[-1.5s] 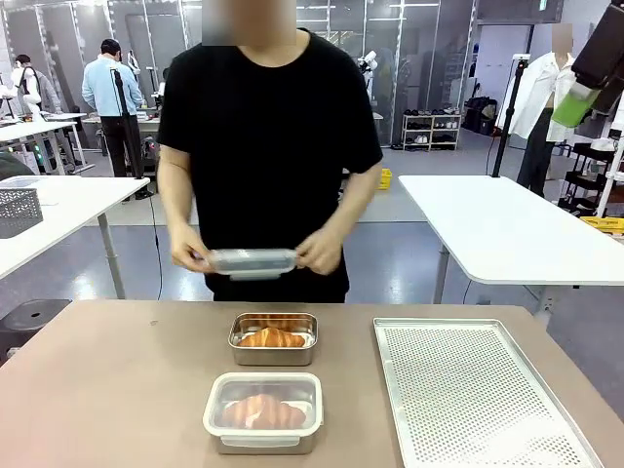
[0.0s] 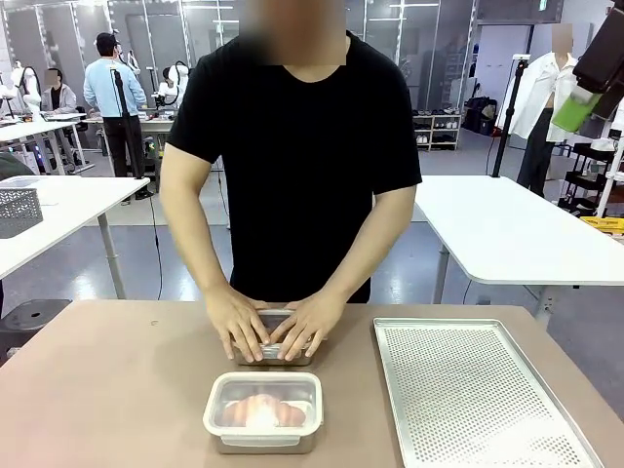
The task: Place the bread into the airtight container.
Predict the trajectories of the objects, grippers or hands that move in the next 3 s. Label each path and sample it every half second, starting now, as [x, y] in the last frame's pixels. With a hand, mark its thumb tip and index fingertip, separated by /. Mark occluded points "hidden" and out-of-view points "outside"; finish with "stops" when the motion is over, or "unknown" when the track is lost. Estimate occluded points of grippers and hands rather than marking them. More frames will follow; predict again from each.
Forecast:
human hand on the left: [268, 306]/[267, 342] [263, 319]/[261, 349] [258, 331]/[255, 355] [252, 329]/[248, 347] [239, 285]/[236, 292] [234, 295]/[227, 301] [263, 293]/[258, 301]
human hand on the right: [286, 307]/[271, 341] [293, 319]/[283, 349] [300, 331]/[295, 357] [318, 326]/[319, 346] [367, 274]/[375, 282] [355, 297]/[364, 302] [333, 301]/[340, 305]

